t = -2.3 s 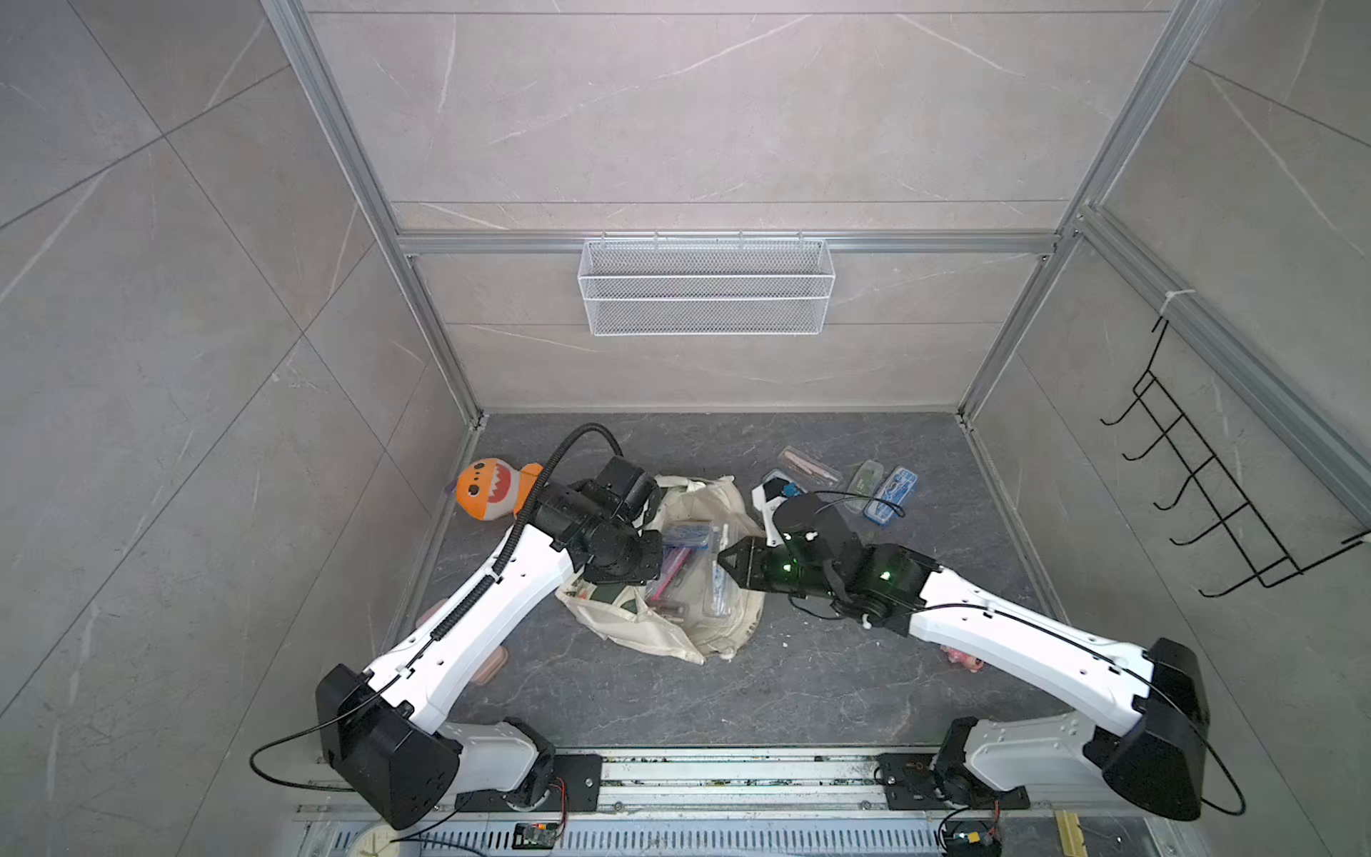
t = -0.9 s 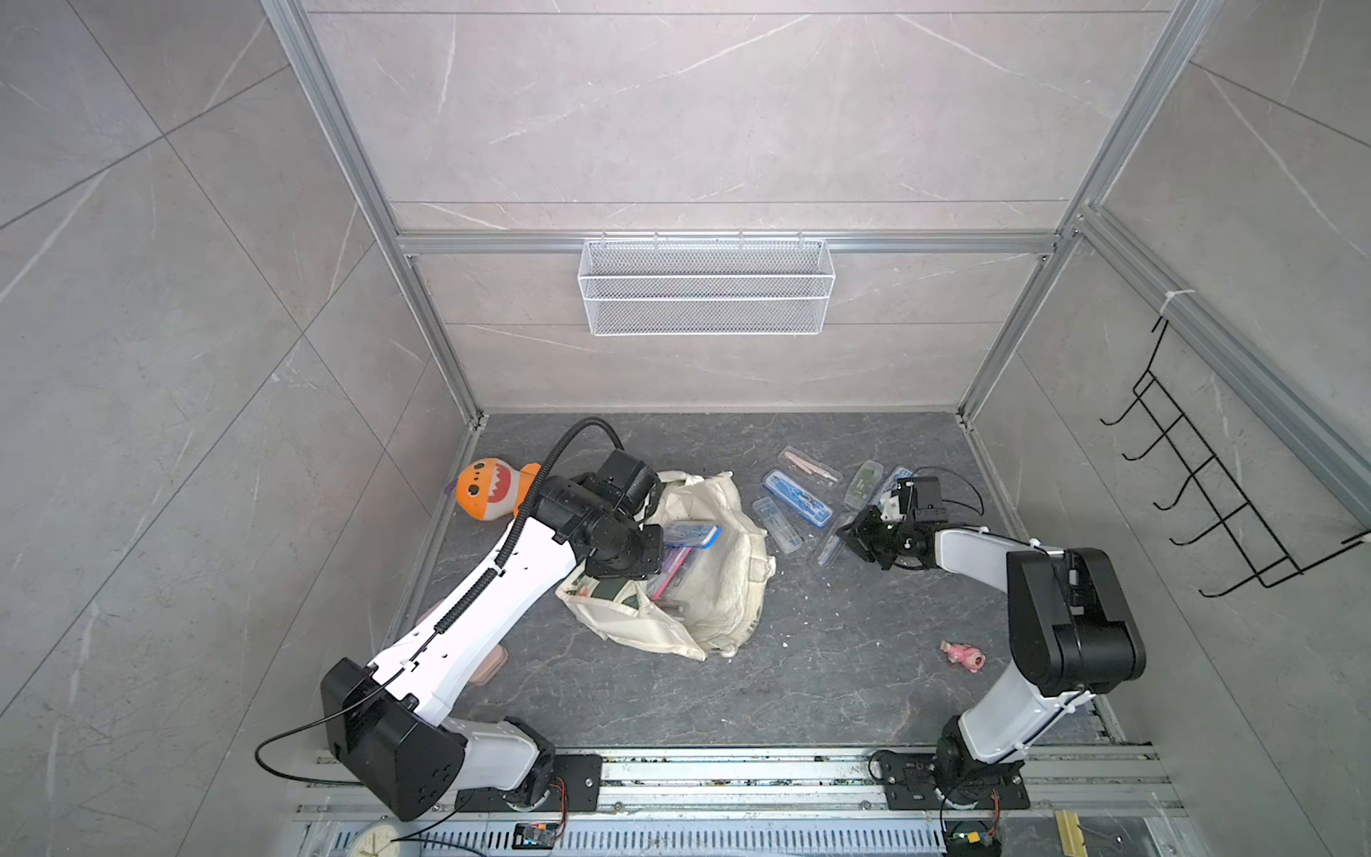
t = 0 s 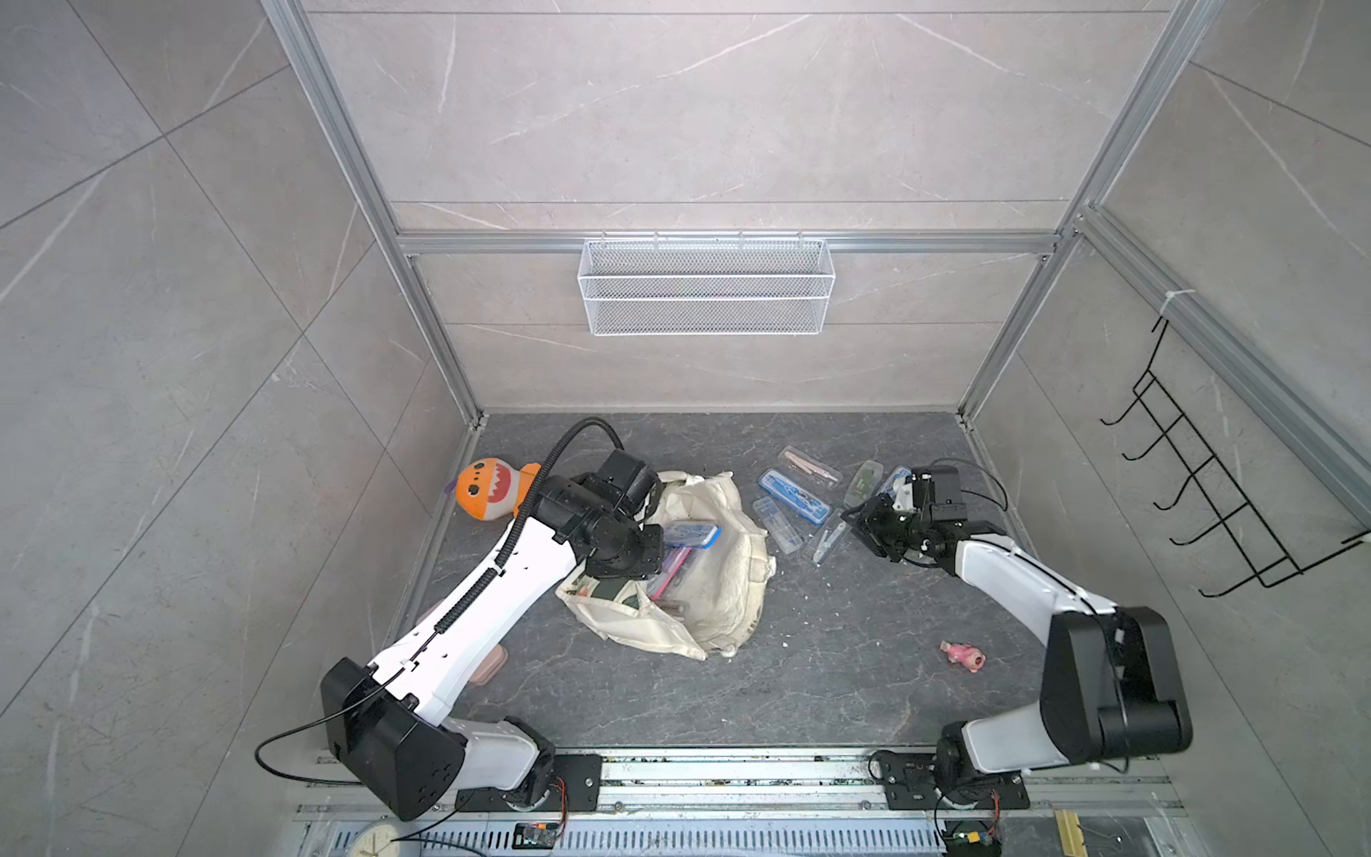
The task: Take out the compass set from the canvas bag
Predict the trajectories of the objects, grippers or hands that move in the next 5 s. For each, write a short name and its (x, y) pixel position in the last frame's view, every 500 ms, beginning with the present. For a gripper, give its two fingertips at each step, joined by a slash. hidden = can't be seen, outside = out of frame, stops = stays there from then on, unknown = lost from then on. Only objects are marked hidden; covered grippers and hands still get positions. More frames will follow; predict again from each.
blue compass case: (681, 533) (681, 533) (686, 530) (688, 529) (688, 527) (688, 525) (696, 526) (722, 522) (789, 498) (825, 510) (834, 553)
robot's right gripper: (841, 516)/(851, 529) (757, 533)/(772, 542) (710, 549)/(726, 558) (706, 538)/(726, 552) (708, 520)/(726, 535) (706, 516)/(713, 522) (712, 522)/(720, 528) (735, 516)/(744, 520) (801, 486)/(810, 490) (893, 488)/(900, 495) (895, 545)/(901, 552)

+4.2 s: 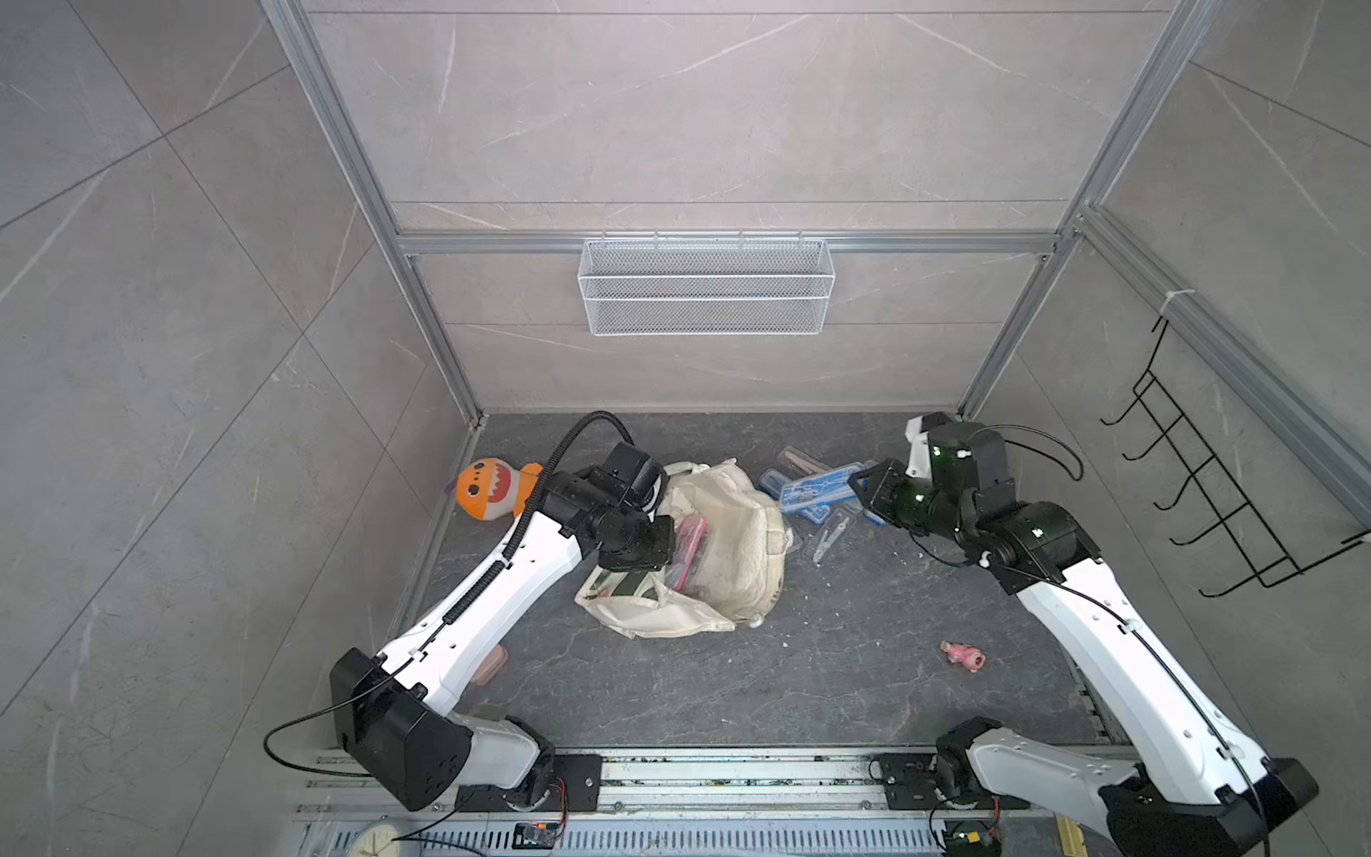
blue compass case: (820, 486) (829, 530) (838, 574) (865, 602) (870, 598) (870, 598) (870, 598) (853, 561) (850, 555) hidden (850, 555)
robot's right gripper: (850, 479)/(858, 485) (916, 515)/(922, 523) (881, 556)/(887, 563) (877, 562)/(885, 568) (884, 549)/(902, 563) (871, 601)/(890, 615) (864, 630)/(882, 643) (846, 593)/(859, 604) (831, 559)/(846, 571) (718, 574)/(736, 577) (651, 638)/(671, 635)

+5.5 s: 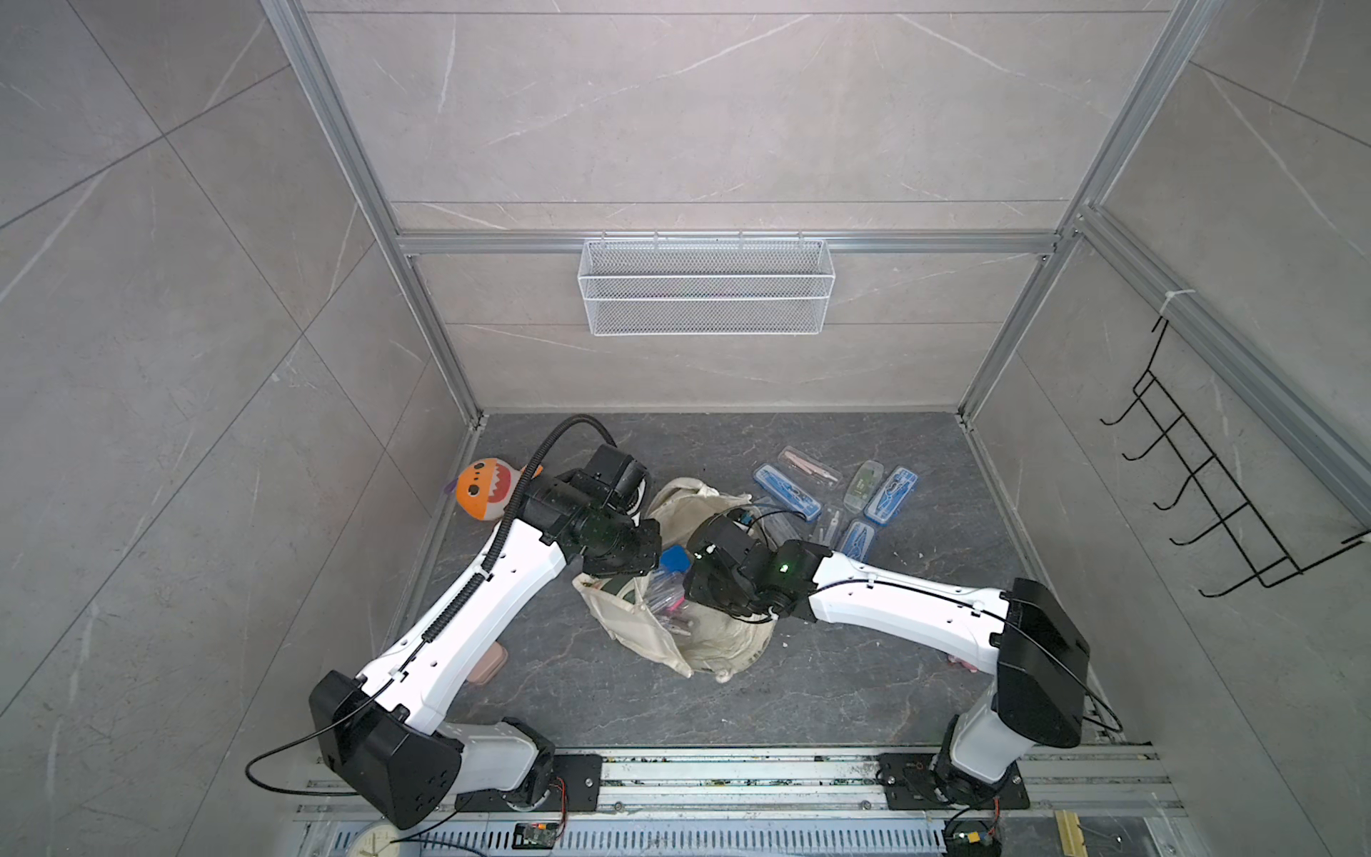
pink compass case: (677, 598) (677, 591) (677, 585) (677, 577) (677, 570) (677, 568) (676, 565) (676, 560) hidden hidden (678, 574)
robot's right gripper: (685, 582)/(708, 590) (688, 579)/(713, 593) (683, 576)/(703, 589) (667, 559)/(674, 562) (686, 545)/(693, 547) (692, 563)/(704, 569) (694, 566)/(710, 575) (691, 563)/(709, 576) (654, 570)/(672, 581) (676, 553)/(697, 566) (695, 557)/(713, 570)

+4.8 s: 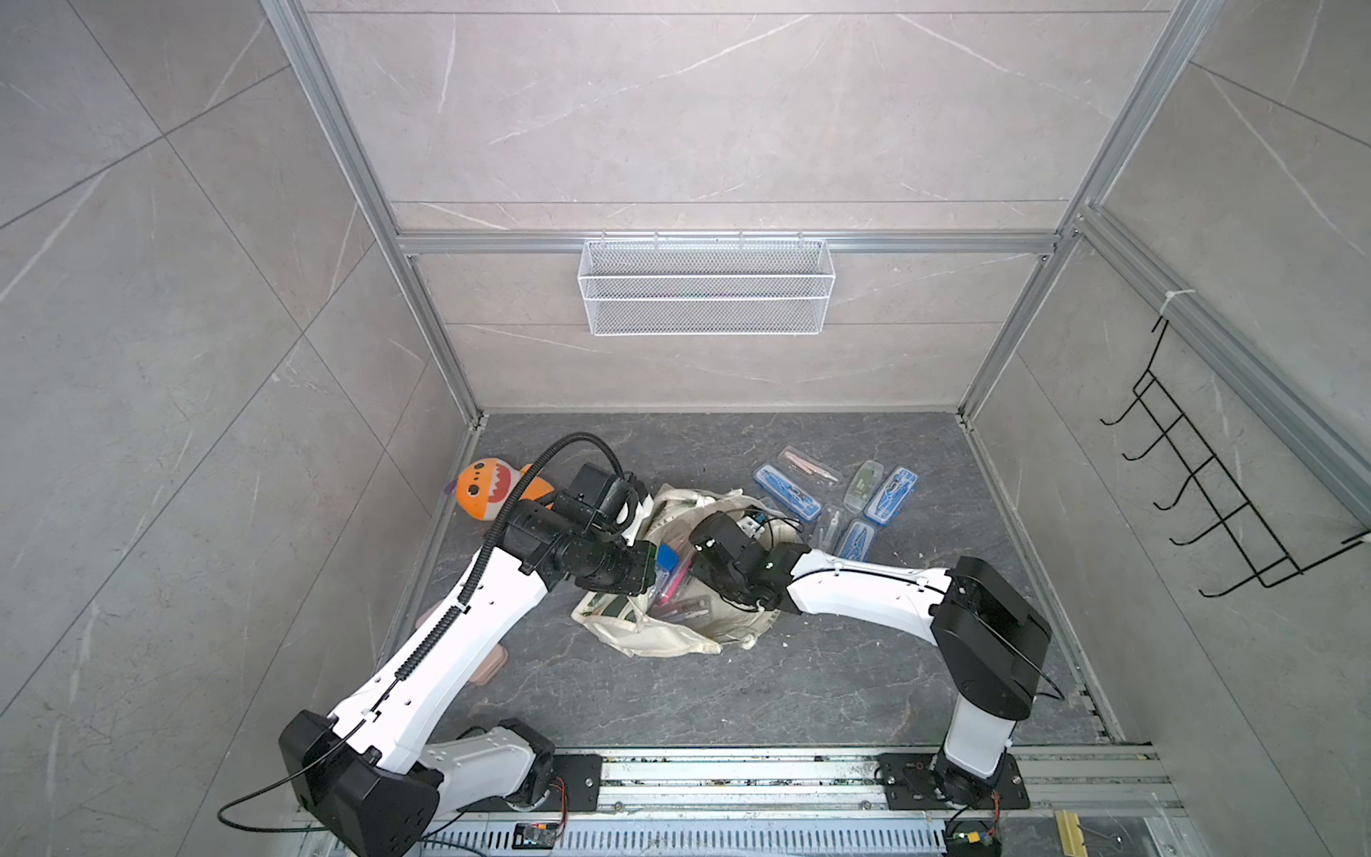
clear compass case: (683, 608) (683, 606) (683, 594) (690, 570) (711, 541) (735, 544) (703, 604) hidden hidden (666, 592) (666, 587)
pink compass case: (679, 574) (677, 574) (678, 574) (680, 573) (682, 570) (685, 563) (688, 557) (700, 548) (709, 540) hidden hidden
robot's left gripper: (649, 579)/(653, 580) (651, 580)/(655, 581) (647, 578)/(652, 578) (641, 571)/(645, 571) (640, 570)/(645, 571) (642, 568)/(647, 568) (646, 563)/(651, 563) (646, 559)/(651, 559) (655, 539)/(660, 540) (650, 556)/(654, 556) (650, 556)/(654, 556)
robot's right gripper: (694, 556)/(714, 570) (688, 567)/(705, 580) (688, 571)/(695, 576) (694, 548)/(701, 553) (715, 536)/(723, 540) (762, 513)/(768, 516) (765, 525)/(770, 528) (686, 611)/(698, 609) (655, 640)/(667, 636) (680, 604)/(709, 603) (684, 603)/(715, 598)

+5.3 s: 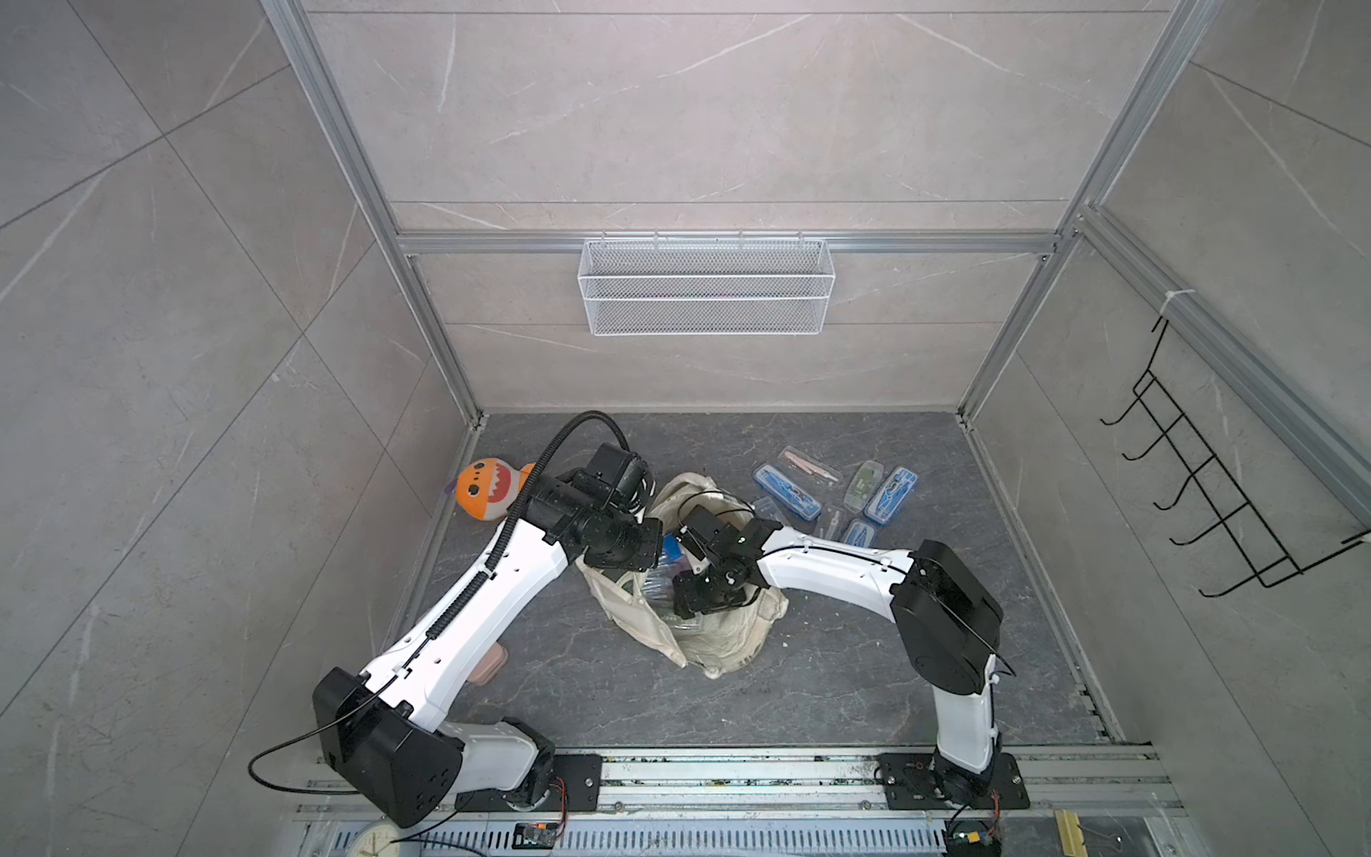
robot's right gripper: (676, 611)/(705, 605) (663, 620)/(687, 616) (659, 617)/(670, 615) (660, 621)/(684, 617) (671, 618)/(677, 618) (678, 595)/(698, 595) (674, 570)/(715, 579) (670, 560)/(708, 582) (672, 558)/(696, 575) (682, 555)/(698, 563) (688, 553)/(697, 557)

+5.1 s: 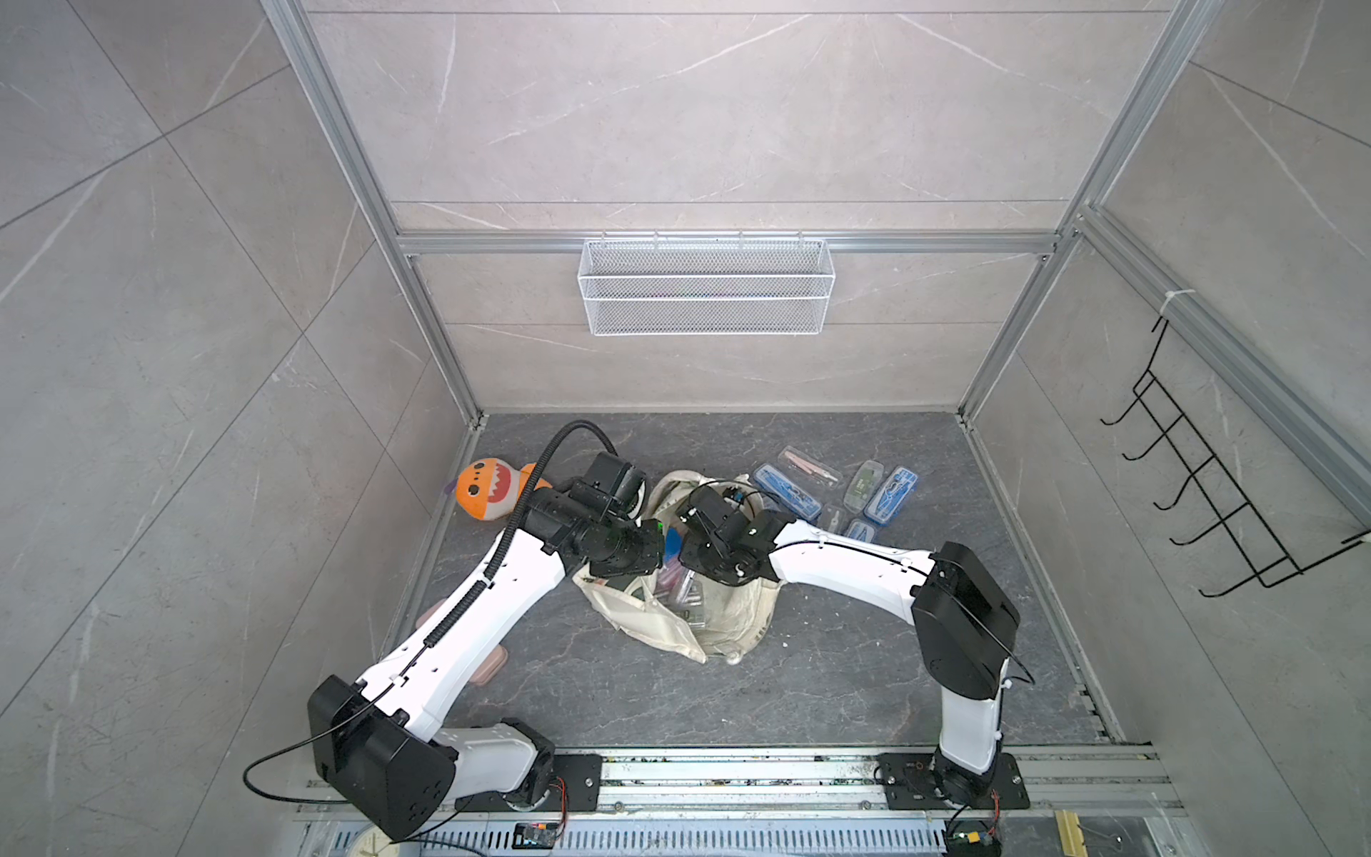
clear compass case: (683, 593) (688, 585) (709, 557) (795, 525) (863, 533) (899, 592) (905, 594) (897, 574) stops
pink compass case: (679, 578) (690, 574) (690, 548) stops
robot's right gripper: (691, 554)/(699, 558) (704, 543)/(713, 546) (720, 522)/(729, 525) (793, 505)/(801, 509) (870, 515)/(878, 521) (904, 578)/(913, 584) (912, 573)/(922, 578) (894, 562)/(912, 570) (878, 528)/(902, 541) (738, 553)/(758, 553) (663, 640)/(681, 635)

